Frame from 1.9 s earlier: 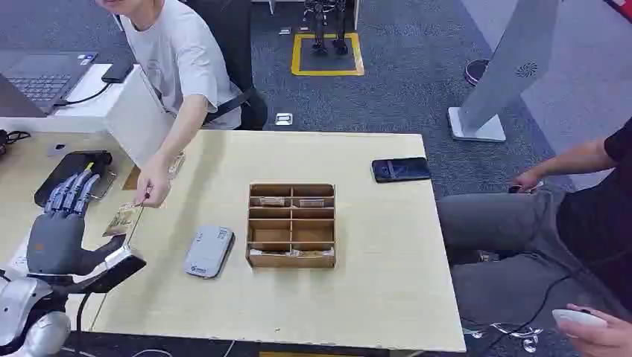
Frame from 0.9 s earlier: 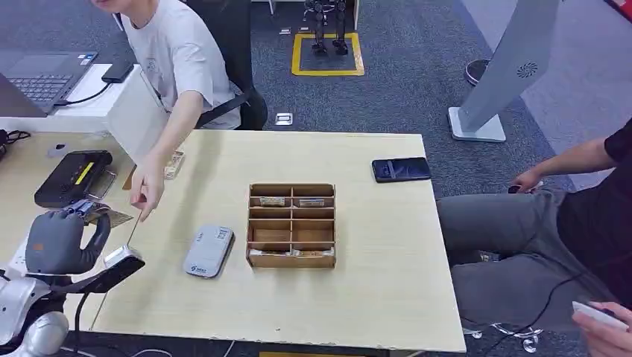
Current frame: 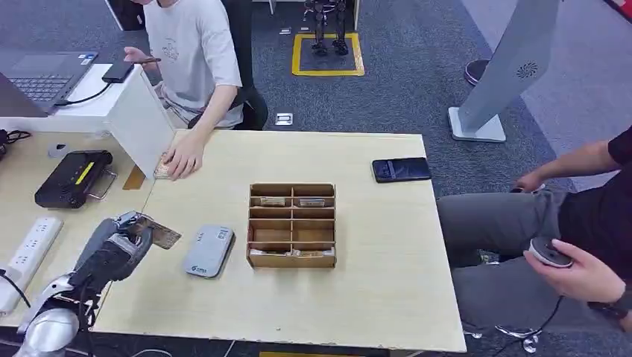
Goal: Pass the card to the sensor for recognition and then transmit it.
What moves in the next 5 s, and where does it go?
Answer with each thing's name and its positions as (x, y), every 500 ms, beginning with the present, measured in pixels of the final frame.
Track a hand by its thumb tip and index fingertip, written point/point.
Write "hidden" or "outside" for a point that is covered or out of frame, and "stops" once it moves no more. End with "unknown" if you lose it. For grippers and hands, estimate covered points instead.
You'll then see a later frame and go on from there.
gold patterned card: (158, 232) (202, 211) (202, 189) (199, 198) (196, 221) (200, 233) (203, 234) (204, 236) (201, 243) (196, 250) (190, 251)
white handheld controller: (551, 252) (508, 242) (500, 265) (517, 284) (518, 279) (509, 273) (497, 278) (491, 293) (489, 311) (489, 328) (508, 305)
thin dark smartphone: (138, 61) (142, 49) (142, 45) (136, 47) (137, 47) (137, 45) (139, 45) (141, 48) (142, 53) (142, 61) (146, 59)
five-fingered robot hand: (149, 229)/(141, 217) (194, 210)/(185, 198) (195, 188)/(185, 180) (188, 198)/(180, 188) (189, 221)/(179, 210) (193, 232)/(183, 221) (197, 233)/(187, 222) (198, 234)/(187, 225) (198, 241)/(187, 232) (190, 248)/(180, 239) (184, 249)/(172, 241)
left person's card-handling hand: (163, 162)/(168, 176) (163, 163)/(168, 176) (166, 151)/(168, 172) (165, 149)/(163, 168) stops
left person's phone hand: (124, 49)/(130, 62) (134, 37)/(129, 53) (132, 35)/(129, 50) (124, 38)/(124, 50) (125, 38)/(124, 50) (126, 36)/(125, 49) (127, 36)/(126, 49) (128, 39)/(129, 52) (129, 43)/(131, 56) (129, 51)/(135, 64) (138, 51)/(134, 62)
right person's controller hand: (553, 242)/(524, 254) (510, 232)/(487, 246) (501, 256)/(480, 273) (516, 274)/(496, 288) (517, 271)/(496, 284) (509, 266)/(489, 278) (497, 270)/(479, 283) (489, 284)/(474, 299) (485, 302)/(472, 318) (486, 318)/(475, 335) (507, 295)/(487, 308)

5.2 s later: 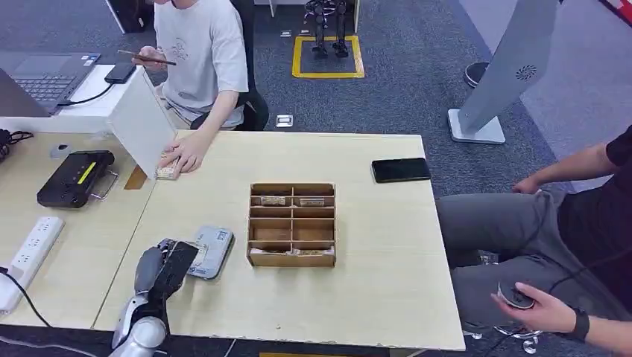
gold patterned card: (188, 251) (195, 251) (114, 135) (86, 121) (86, 126) (101, 133) (123, 139) (147, 145) (170, 151) (169, 154) (168, 158)
gray card reader: (208, 251) (220, 239) stops
white handheld controller: (516, 295) (608, 260) (586, 227) (549, 232) (547, 243) (567, 248) (571, 245) (569, 241) (568, 237) (560, 229) (552, 220)
thin dark smartphone: (147, 57) (149, 56) (158, 97) hidden hidden hidden hidden hidden (136, 36) stops
five-fingered robot hand: (182, 250)/(170, 242) (190, 253)/(180, 245) (101, 139)/(87, 130) (78, 123)/(66, 110) (76, 128)/(72, 117) (98, 148)/(91, 111) (140, 201)/(139, 153) (187, 261)/(195, 206) (233, 322)/(251, 260) (238, 311)/(257, 254) (244, 301)/(263, 248)
left person's card-handling hand: (164, 151)/(159, 167) (167, 152)/(162, 168) (179, 142)/(182, 166) (114, 99)/(128, 131) (104, 118)/(105, 131) (120, 128)/(118, 136) (137, 134)/(136, 142) (152, 141)/(154, 148) (167, 147)/(173, 154) stops
left person's phone hand: (141, 51)/(133, 60) (143, 51)/(135, 60) (163, 95)/(160, 101) outside outside outside outside outside (128, 25)/(123, 38) stops
right person's controller hand: (516, 284)/(492, 296) (618, 244)/(578, 252) (598, 217)/(557, 226) (566, 228)/(528, 228) (568, 242)/(524, 240) (590, 249)/(542, 246) (589, 246)/(547, 243) (583, 240)/(549, 238) (577, 234)/(550, 233) (568, 226)/(542, 225) (560, 218)/(535, 217)

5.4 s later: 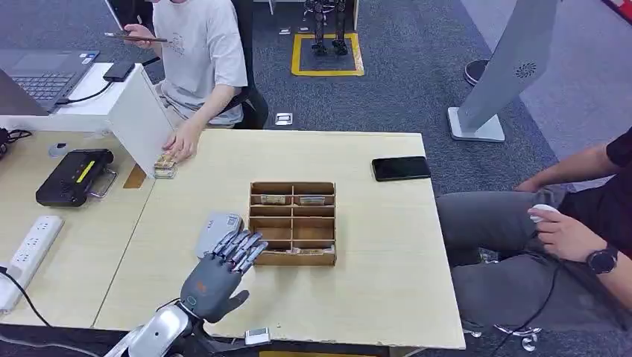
white handheld controller: (545, 214) (541, 207) (534, 204) (525, 205) (517, 207) (510, 208) (506, 210) (506, 212) (505, 214) (509, 215) (522, 213)
thin dark smartphone: (136, 37) (137, 37) (138, 37) (139, 38) (139, 39) (139, 41) (141, 47) (144, 50) (148, 52) stops
five-fingered robot hand: (248, 293)/(268, 244) (250, 292)/(265, 242) (267, 289)/(283, 235) (273, 286)/(287, 231) (275, 284)/(287, 229) (276, 281)/(286, 225) (276, 278)/(284, 221) (275, 278)/(283, 222) (274, 278)/(282, 223) (272, 273)/(279, 228) (268, 261)/(275, 242)
left person's phone hand: (125, 27)/(124, 41) (127, 26)/(125, 41) (127, 26)/(126, 41) (127, 27)/(127, 42) (128, 28)/(127, 43) (129, 30)/(128, 45) (130, 36)/(130, 50) (133, 38)/(133, 52) (136, 41)/(137, 54) stops
right person's controller hand: (553, 212)/(528, 211) (551, 205)/(526, 204) (545, 203)/(519, 201) (537, 203)/(510, 202) (529, 205)/(501, 204) (522, 206)/(494, 206) (518, 208)/(492, 209) (518, 210)/(492, 211) (517, 212)/(492, 214) (520, 211)/(496, 214) (530, 208)/(506, 212)

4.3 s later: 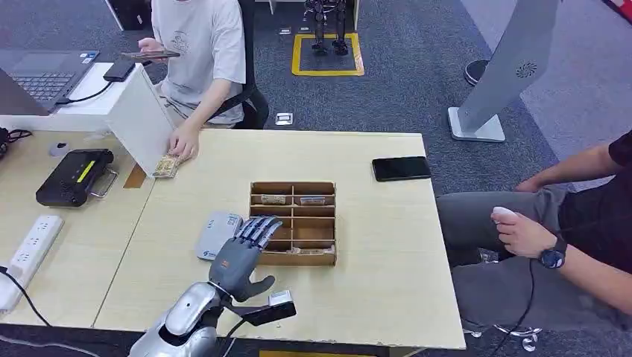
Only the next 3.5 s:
gold patterned card: (271, 254) (269, 254) (268, 253) (268, 253) (197, 199) (133, 158) (98, 144) (93, 143)
white handheld controller: (505, 215) (517, 214) (557, 205) hidden hidden hidden (606, 279) (604, 289)
thin dark smartphone: (150, 54) (149, 53) (147, 51) (145, 54) (154, 83) (160, 100) hidden hidden
five-fingered robot hand: (274, 278)/(281, 223) (270, 266)/(277, 237) (267, 256)/(273, 248) (267, 256)/(273, 248) (181, 187)/(197, 187) (116, 140)/(138, 143) (90, 131)/(108, 129) (79, 130)/(93, 126)
left person's card-handling hand: (170, 151)/(174, 157) (168, 151)/(170, 158) (166, 152)/(167, 159) (166, 151)/(166, 158) (165, 150)/(168, 156) (169, 141)/(176, 154) (156, 131)/(168, 158) (123, 135)/(140, 165)
right person's controller hand: (516, 213)/(492, 215) (526, 209)/(502, 213) (571, 201)/(540, 201) outside outside outside (592, 261)/(591, 281) (589, 269)/(590, 291)

